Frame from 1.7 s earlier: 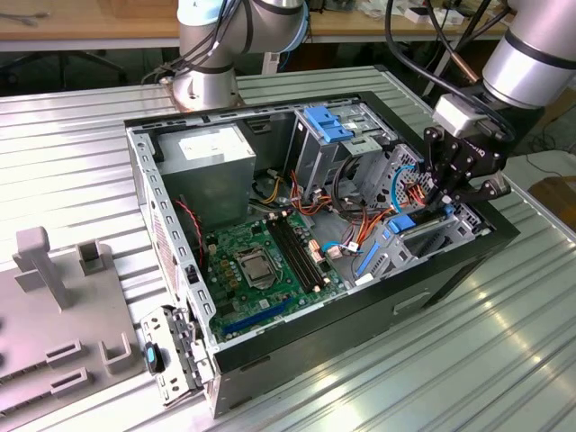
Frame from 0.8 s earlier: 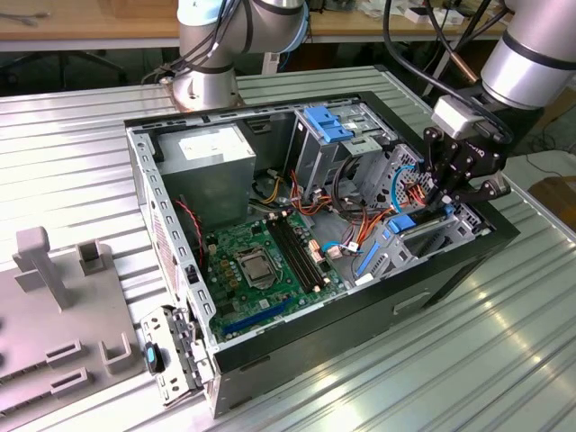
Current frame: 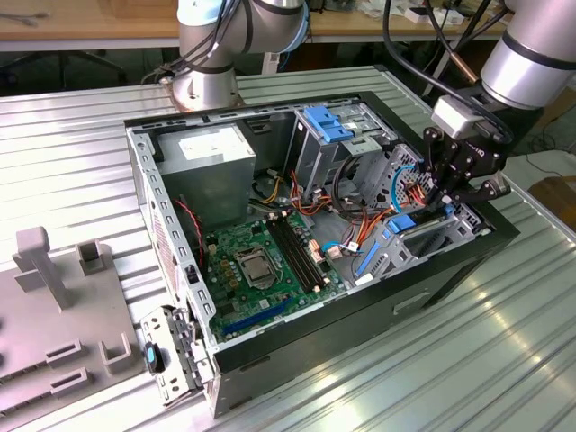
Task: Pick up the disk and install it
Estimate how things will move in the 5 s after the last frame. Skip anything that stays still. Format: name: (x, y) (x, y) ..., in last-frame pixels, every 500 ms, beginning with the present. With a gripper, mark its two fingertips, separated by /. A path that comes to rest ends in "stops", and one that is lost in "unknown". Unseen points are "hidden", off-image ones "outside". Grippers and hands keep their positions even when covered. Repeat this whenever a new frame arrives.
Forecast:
gripper: (434, 201)/(437, 204) (433, 202)/(437, 205) (432, 203)/(435, 207) (432, 203)/(435, 207) (432, 199)/(439, 206) (439, 198)/(439, 198) (439, 198)/(439, 198) (439, 197)/(439, 198) (440, 197)/(440, 197) (443, 192)/(443, 193) (445, 189)/(445, 190)

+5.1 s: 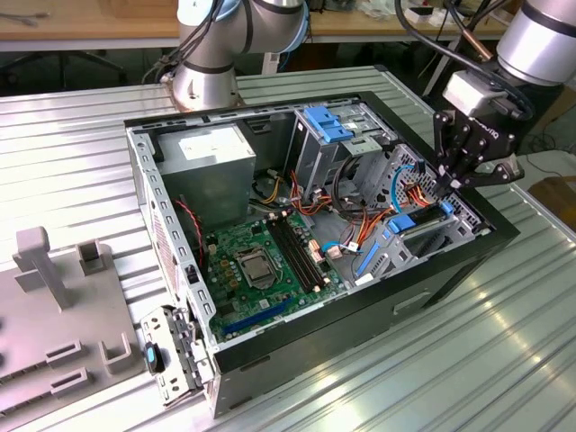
gripper: (445, 189)/(445, 190) (446, 186)/(447, 187) (450, 180)/(451, 181) (445, 172)/(458, 186) (443, 168)/(457, 181) (437, 163)/(450, 177) (429, 156)/(442, 169) (418, 145)/(430, 158) (417, 148)/(429, 160) stops

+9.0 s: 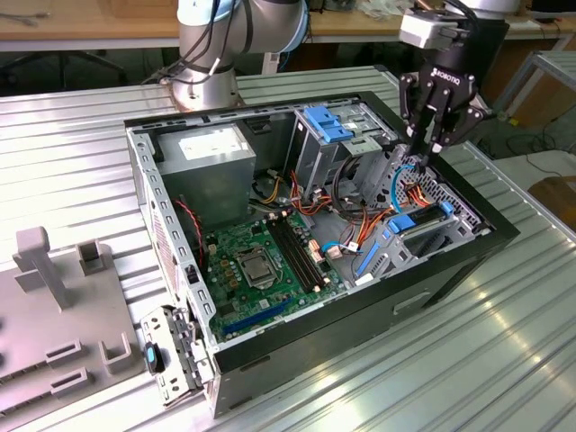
gripper: (415, 153)/(429, 162) (414, 156)/(428, 165) (413, 158)/(427, 167) (418, 162)/(432, 170) (426, 167)/(441, 173) (423, 165)/(438, 171) (423, 167)/(439, 172) (425, 168)/(440, 172) (427, 169)/(438, 172) (431, 170)/(435, 172) (432, 172)/(436, 173)

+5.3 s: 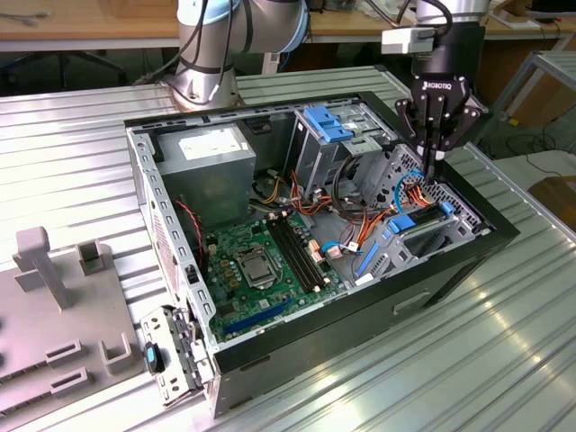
gripper: (431, 173)/(435, 174) (429, 177)/(433, 179) (429, 185)/(433, 187) (428, 192)/(432, 194) (425, 193)/(428, 195) (428, 196)/(432, 198) stops

